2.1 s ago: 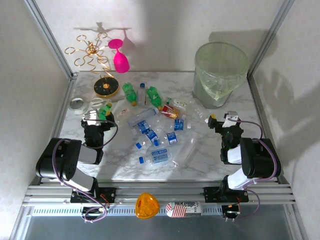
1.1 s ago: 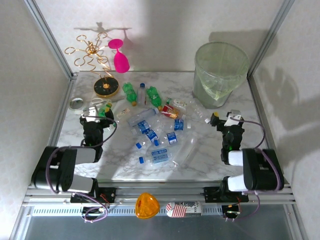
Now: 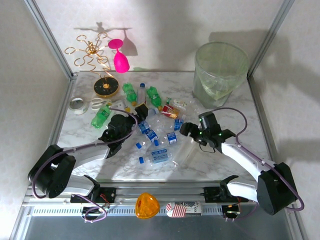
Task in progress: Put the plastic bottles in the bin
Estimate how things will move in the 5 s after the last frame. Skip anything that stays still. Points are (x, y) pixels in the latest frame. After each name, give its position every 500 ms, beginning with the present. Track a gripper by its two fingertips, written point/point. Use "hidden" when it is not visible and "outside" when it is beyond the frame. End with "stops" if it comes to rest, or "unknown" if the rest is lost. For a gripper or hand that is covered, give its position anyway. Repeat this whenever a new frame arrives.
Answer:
clear bottle with white label: (186, 151) (188, 152) (191, 154) (197, 135) (210, 87) (223, 39) (220, 48) (218, 58) hidden hidden hidden
robot's left gripper: (130, 108)/(144, 104) (123, 108)/(137, 102) (120, 109)/(134, 103) (112, 112)/(126, 105) (103, 112)/(116, 103) (110, 114)/(123, 108) (112, 116)/(126, 111) (114, 114)/(129, 109) (114, 112)/(129, 108) (115, 106)/(130, 101) (90, 100)/(106, 91)
robot's right gripper: (182, 130)/(195, 137) (183, 141)/(197, 148) (185, 147)/(197, 154) (187, 143)/(195, 148) (179, 85)/(190, 86) (216, 23)/(228, 26) (217, 42)/(227, 44) (211, 55)/(223, 58) (215, 40)/(230, 43) (194, 62)/(212, 63) (177, 97)/(192, 98)

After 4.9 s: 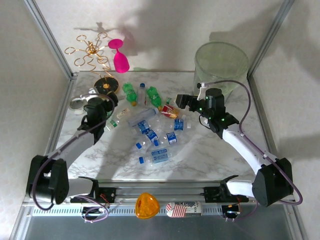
green soda bottle: (102, 116) (102, 116) (103, 117) (106, 119) (104, 119) (129, 101) (149, 100) (150, 102) (153, 99) (182, 65) (212, 43)
robot's left gripper: (94, 101)/(110, 93) (91, 106)/(106, 99) (96, 114)/(110, 107) (98, 116)/(109, 112) (98, 115)/(107, 111) (124, 94)/(131, 90) (147, 94)/(151, 89) (149, 98)/(152, 93) (142, 97)/(148, 89) (111, 98)/(120, 89) (116, 108)/(127, 100)
robot's right gripper: (178, 96)/(193, 97) (176, 99)/(190, 101) (176, 100)/(191, 103) (176, 100)/(190, 103) (173, 101)/(187, 103) (154, 109)/(164, 105) (148, 115)/(157, 109) (148, 117)/(152, 113) (150, 115)/(154, 111) (175, 76)/(183, 73) (207, 50)/(218, 51)

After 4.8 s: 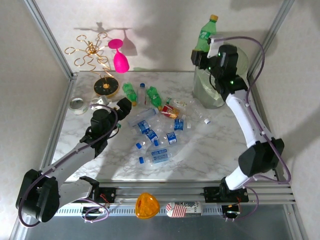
green soda bottle: (206, 37) (221, 53) hidden hidden hidden hidden hidden hidden hidden hidden hidden
clear bottle with green neck band: (121, 116) (121, 116) (121, 116) (121, 116) (121, 116) (121, 116) (121, 115) (120, 114) (117, 109) (120, 103) (127, 100)
robot's left gripper: (116, 107)/(127, 99) (115, 107)/(126, 99) (112, 107)/(125, 100) (110, 108)/(124, 100) (109, 110)/(124, 104) (111, 116)/(127, 111) (111, 117)/(127, 112) (112, 118)/(124, 114) (112, 116)/(120, 113) (110, 98)/(117, 93) (125, 97)/(130, 92)
robot's right gripper: (195, 51)/(206, 51) (211, 62)/(221, 62) (208, 61)/(222, 62) (207, 49)/(225, 51) (180, 72)/(197, 72) (164, 94)/(180, 94) (164, 96)/(181, 96) (164, 98)/(180, 98) (163, 99)/(180, 98) (154, 107)/(167, 103) (139, 115)/(147, 109)

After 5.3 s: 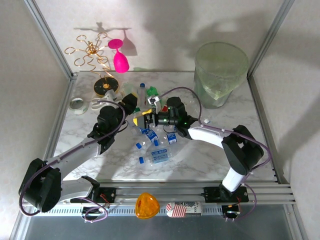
clear bottle with green neck band: (131, 98) (131, 98) (133, 98) (148, 90) (178, 59) (215, 39) (225, 49) hidden hidden hidden hidden
robot's left gripper: (129, 98)/(134, 94) (129, 99)/(134, 95) (125, 99)/(135, 91) (106, 93)/(117, 83) (114, 107)/(126, 98) (115, 111)/(128, 102) (116, 112)/(128, 103) (116, 112)/(128, 103) (116, 111)/(129, 102) (121, 97)/(135, 90) (122, 98)/(136, 91)
robot's right gripper: (134, 120)/(141, 116) (133, 121)/(136, 119) (134, 119)/(137, 117) (145, 112)/(149, 110) (169, 81)/(175, 79) (207, 56)/(214, 56) (214, 66)/(221, 67) (211, 61)/(226, 63) (207, 54)/(226, 55) (177, 87)/(191, 83) (171, 99)/(184, 95)

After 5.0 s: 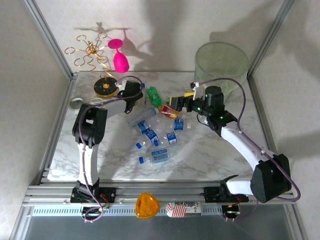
green soda bottle: hidden hidden hidden (145, 94) (156, 98) (165, 101) (175, 89) (199, 58) (218, 52) (220, 62) hidden
robot's left gripper: (122, 98)/(136, 91) (122, 101)/(133, 96) (124, 102)/(132, 99) (131, 98)/(140, 96) (156, 105)/(163, 106) (166, 110)/(172, 112) (158, 105)/(171, 109) (127, 106)/(143, 101) (123, 112)/(137, 105) (112, 117)/(124, 107) (111, 118)/(122, 107)
robot's right gripper: (171, 99)/(184, 95) (171, 99)/(185, 96) (172, 99)/(185, 96) (168, 99)/(179, 97) (163, 97)/(172, 96) (164, 97)/(169, 96) (165, 95)/(171, 95) (191, 54)/(200, 54) (223, 37)/(234, 40) (214, 59)/(224, 62) (214, 50)/(230, 53)

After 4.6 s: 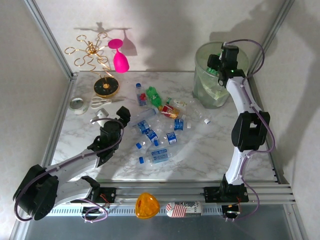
clear bottle with white cap: (199, 111) (199, 111) (199, 111) (199, 111) (199, 111) (198, 111) (197, 109) (197, 104) (189, 91) (209, 43) (217, 52)
robot's left gripper: (110, 118)/(122, 107) (112, 118)/(124, 107) (124, 113)/(136, 104) (127, 114)/(138, 105) (129, 109)/(140, 100) (131, 109)/(142, 101) (131, 109)/(142, 101) (131, 109)/(142, 100) (125, 111)/(136, 101) (121, 114)/(132, 104) (119, 114)/(130, 105)
robot's right gripper: (213, 59)/(224, 61) (215, 49)/(231, 52) (193, 85)/(209, 85) (190, 107)/(206, 109) (196, 114)/(211, 114) (194, 113)/(207, 113) (194, 114)/(204, 114) (193, 110)/(203, 110) (183, 97)/(193, 95) (203, 51)/(215, 51) (213, 59)/(223, 61)

